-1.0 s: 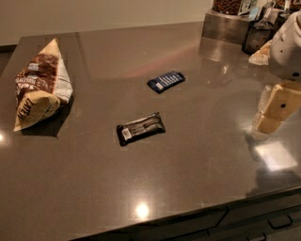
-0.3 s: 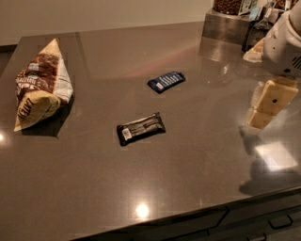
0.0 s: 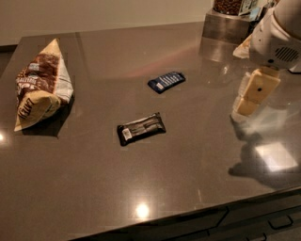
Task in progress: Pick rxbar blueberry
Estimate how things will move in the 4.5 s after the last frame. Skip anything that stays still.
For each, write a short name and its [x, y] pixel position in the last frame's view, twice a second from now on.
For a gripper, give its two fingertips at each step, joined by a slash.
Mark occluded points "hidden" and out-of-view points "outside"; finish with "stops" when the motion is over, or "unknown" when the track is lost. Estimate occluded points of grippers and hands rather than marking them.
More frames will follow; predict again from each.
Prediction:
blue RXBAR blueberry bar: [166, 82] [166, 82] [166, 82] [166, 82] [166, 82] [165, 82] [164, 82] [162, 83] [159, 88] [160, 83]
robot gripper: [238, 119]/[235, 53] [224, 107]/[223, 50] [210, 98]/[212, 48] [196, 95]/[200, 52] [182, 92]/[189, 56] [171, 89]/[179, 61] [167, 87]/[172, 68] [163, 85]/[165, 74] [163, 80]/[160, 78] [164, 75]/[161, 72]

